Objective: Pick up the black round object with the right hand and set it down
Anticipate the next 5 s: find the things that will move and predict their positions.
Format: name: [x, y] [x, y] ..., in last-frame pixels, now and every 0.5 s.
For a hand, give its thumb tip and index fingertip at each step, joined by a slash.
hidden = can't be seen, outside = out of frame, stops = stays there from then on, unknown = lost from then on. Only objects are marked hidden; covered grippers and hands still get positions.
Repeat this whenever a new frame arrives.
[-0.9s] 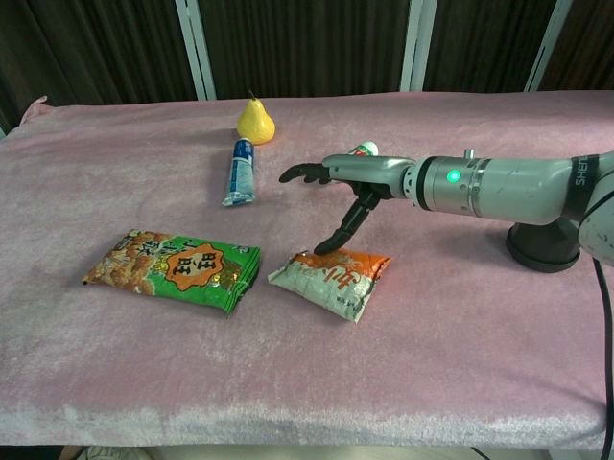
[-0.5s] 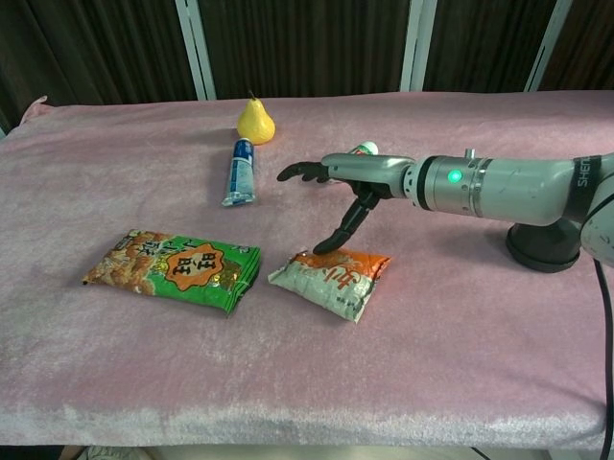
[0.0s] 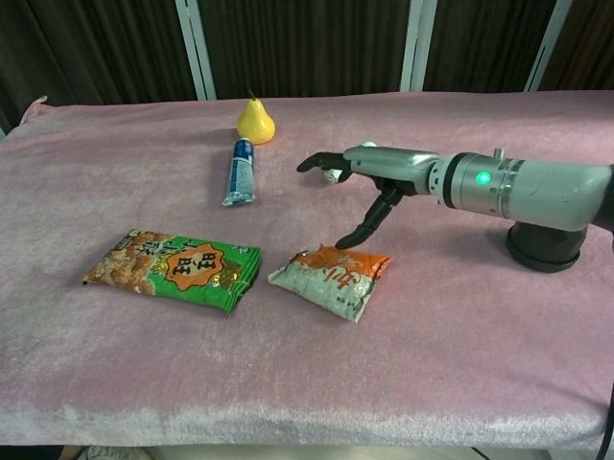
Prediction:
black dice cup cover: [547, 231] [547, 231] [547, 231] [547, 231] [547, 231] [548, 231] [550, 224] [550, 187] [574, 180] [591, 121] [603, 39]
black round dice tray: [542, 247] [542, 247] [542, 247] [542, 247] [542, 247] [543, 248] [545, 241] [544, 204] [571, 196] [591, 137] [606, 56]
right robot hand: [337, 245]/[297, 170] [432, 218]/[386, 137] [508, 252]/[449, 162] [544, 260]/[485, 173] [537, 266]/[493, 187] [543, 268]/[509, 204] [543, 260]/[516, 214] [543, 225]/[515, 177] [569, 217]/[543, 167] [588, 162]/[560, 115] [597, 88]/[571, 46]

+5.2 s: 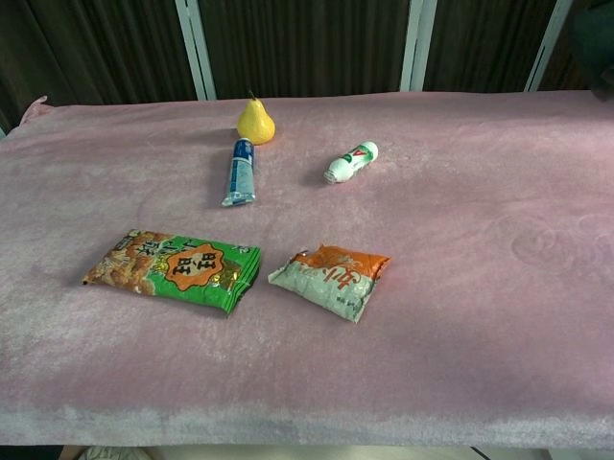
black dice cup cover: [609, 40] [558, 168] [542, 218] [540, 221] [540, 221] [538, 218] [540, 207] [572, 195] [612, 207] [612, 225] [612, 225]
black round dice tray: [612, 57] [555, 184] [537, 233] [534, 237] [534, 237] [532, 235] stops
right robot hand: [601, 88]/[578, 46] [548, 207]/[525, 160] [536, 253]/[509, 206] [549, 254]/[500, 166] [555, 238]/[512, 154] [549, 237]/[521, 180] [549, 221]/[532, 175] [558, 206]/[543, 161] outside outside outside

